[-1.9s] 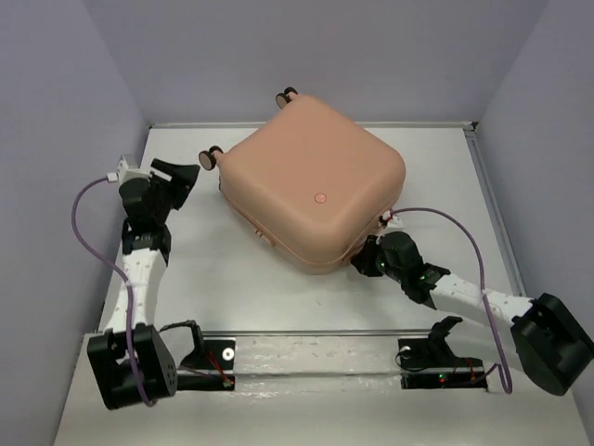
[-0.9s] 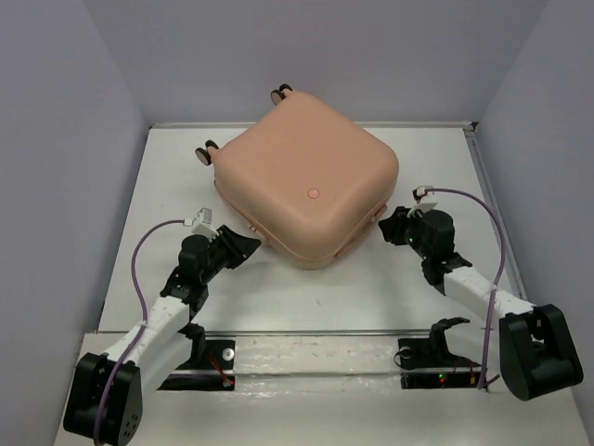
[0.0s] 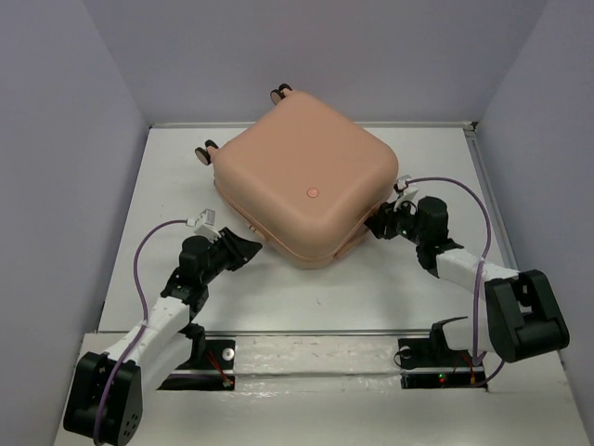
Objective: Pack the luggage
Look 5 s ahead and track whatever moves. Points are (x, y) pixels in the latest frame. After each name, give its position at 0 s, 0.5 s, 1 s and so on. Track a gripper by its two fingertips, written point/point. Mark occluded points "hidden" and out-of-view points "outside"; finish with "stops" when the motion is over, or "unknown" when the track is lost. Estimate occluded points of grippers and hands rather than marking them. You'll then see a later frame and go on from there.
pink hard-shell suitcase: (304, 177) (302, 176) (304, 179) (313, 179) (306, 175) (306, 175) (306, 175) (306, 175) (302, 181) (315, 190) (343, 172)
robot's left gripper: (255, 246)/(260, 244) (264, 249)/(268, 248) (279, 249)/(283, 248) (300, 250)/(303, 249) (251, 233)/(273, 225) (193, 177)/(211, 158) (203, 154)/(216, 134) (217, 147)/(223, 131) (211, 174)/(217, 158) (231, 223)/(241, 211) (297, 216)/(314, 208)
robot's right gripper: (362, 220)/(370, 216) (362, 216)/(362, 216) (352, 238)/(352, 238) (313, 272)/(313, 272) (294, 256)/(294, 256) (294, 259)/(294, 259) (292, 261)/(292, 261) (292, 262)/(292, 262) (299, 259)/(299, 259) (271, 265)/(271, 265) (338, 247)/(338, 247)

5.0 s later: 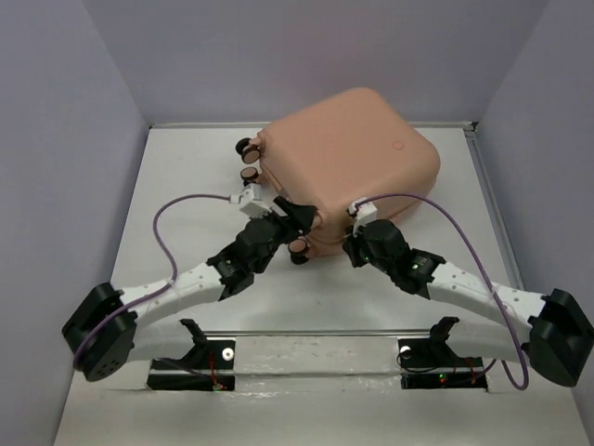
pink hard-shell suitcase: (343, 172) (367, 163) (368, 169) (366, 175) (358, 171) (340, 163) (321, 154) (331, 164) (337, 165) (341, 165) (323, 152)
robot's left gripper: (298, 216)/(315, 208) (349, 206)/(368, 204) (270, 160)/(295, 157) (256, 150)/(280, 159) (274, 147)/(284, 154) (267, 150)/(279, 157) (244, 177)/(258, 180) (255, 193)/(267, 191) (270, 202)/(281, 201) (271, 209)/(280, 209) (251, 217)/(271, 217)
robot's right gripper: (338, 247)/(338, 247) (350, 240)/(350, 240) (340, 247)/(340, 247) (340, 253)/(340, 253) (339, 254)/(339, 254) (338, 251)/(338, 251) (358, 217)/(358, 217) (355, 240)/(355, 240) (356, 241)/(362, 241) (358, 238)/(373, 238) (328, 234)/(345, 229)

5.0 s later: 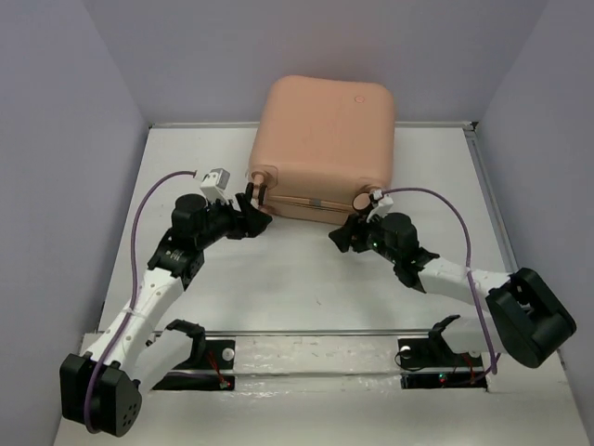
robot's left gripper: (251, 217)/(271, 217) (234, 209)/(262, 209) (243, 199)/(270, 198) (259, 202)/(272, 201) (262, 204)/(275, 202) (265, 207)/(277, 204) (264, 209)/(276, 206) (266, 212)/(278, 209) (271, 213)/(282, 212) (275, 210)/(275, 210) (271, 199)/(271, 199)
robot's right gripper: (328, 234)/(345, 229) (343, 247)/(362, 243) (353, 245)/(373, 243) (371, 234)/(386, 234) (365, 221)/(377, 220) (361, 214)/(370, 212) (376, 210)/(387, 210) (367, 212)/(376, 211) (368, 204)/(380, 203) (378, 202)/(378, 202) (360, 217)/(360, 217)

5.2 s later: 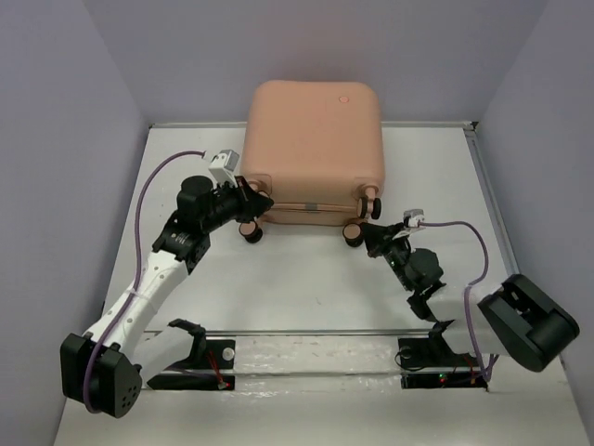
robot's left gripper: (271, 200)/(271, 200) (233, 185)/(259, 186) (240, 197)/(264, 200) (249, 200)/(266, 200) (255, 208)/(273, 207) (260, 208)/(273, 205) (265, 213)/(277, 208) (266, 214)/(278, 209) (266, 214)/(278, 209) (271, 214)/(283, 208) (294, 226)/(305, 217)
robot's right gripper: (358, 223)/(358, 223) (361, 229)/(361, 229) (364, 234)/(372, 233) (364, 230)/(373, 230) (364, 228)/(373, 228) (370, 227)/(380, 226) (362, 221)/(373, 220) (361, 216)/(369, 214) (365, 208)/(365, 208) (349, 213)/(349, 213) (294, 243)/(294, 243)

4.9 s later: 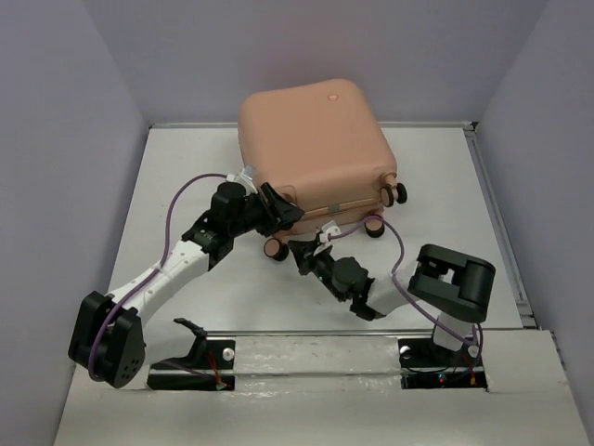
pink hard-shell suitcase: (316, 161) (312, 163) (303, 166) (303, 167) (303, 167) (301, 167) (307, 167) (312, 169) (313, 163) (308, 175) (308, 175)
robot's left gripper: (291, 218)/(302, 210) (274, 218)/(285, 210) (251, 217)/(263, 211) (253, 218)/(264, 212) (256, 221)/(266, 215) (260, 224)/(271, 219) (285, 232)/(296, 226) (299, 233)/(308, 225) (303, 213)/(311, 203) (289, 234)/(299, 223) (285, 232)/(294, 223)
robot's right gripper: (291, 238)/(291, 238) (341, 230)/(341, 230) (358, 237)/(368, 235) (343, 229)/(354, 226) (349, 223)/(358, 221) (353, 220)/(353, 220) (266, 247)/(266, 247) (267, 253)/(267, 253) (253, 236)/(258, 234) (285, 270)/(305, 258) (267, 239)/(291, 224)

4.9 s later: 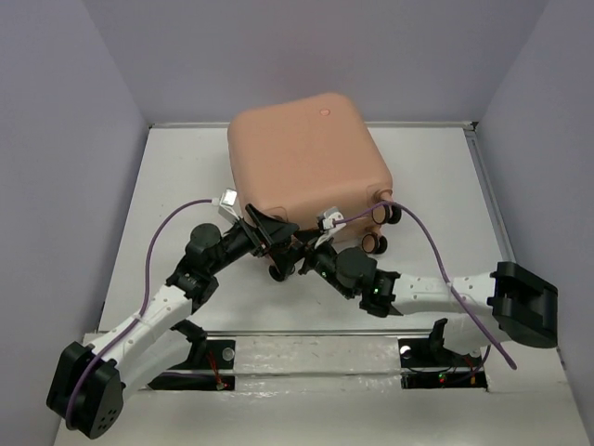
pink hard-shell suitcase: (308, 176) (305, 173) (305, 172) (314, 168) (315, 169) (317, 165) (319, 164) (320, 163) (321, 163) (326, 169) (328, 171)
robot's left gripper: (286, 233)/(296, 224) (277, 227)/(286, 218) (241, 231)/(252, 226) (252, 254)/(261, 251) (260, 245)/(272, 243) (274, 234)/(277, 234) (272, 233)/(285, 234) (279, 230)/(287, 232) (284, 232)/(284, 232) (233, 217)/(233, 217) (277, 245)/(286, 248)
robot's right gripper: (269, 245)/(293, 231) (262, 232)/(272, 225) (263, 231)/(277, 222) (283, 230)/(298, 220) (287, 230)/(302, 221) (291, 228)/(305, 219) (292, 229)/(307, 221) (294, 231)/(309, 222) (297, 233)/(312, 225) (320, 242)/(334, 233) (320, 243)/(334, 234)

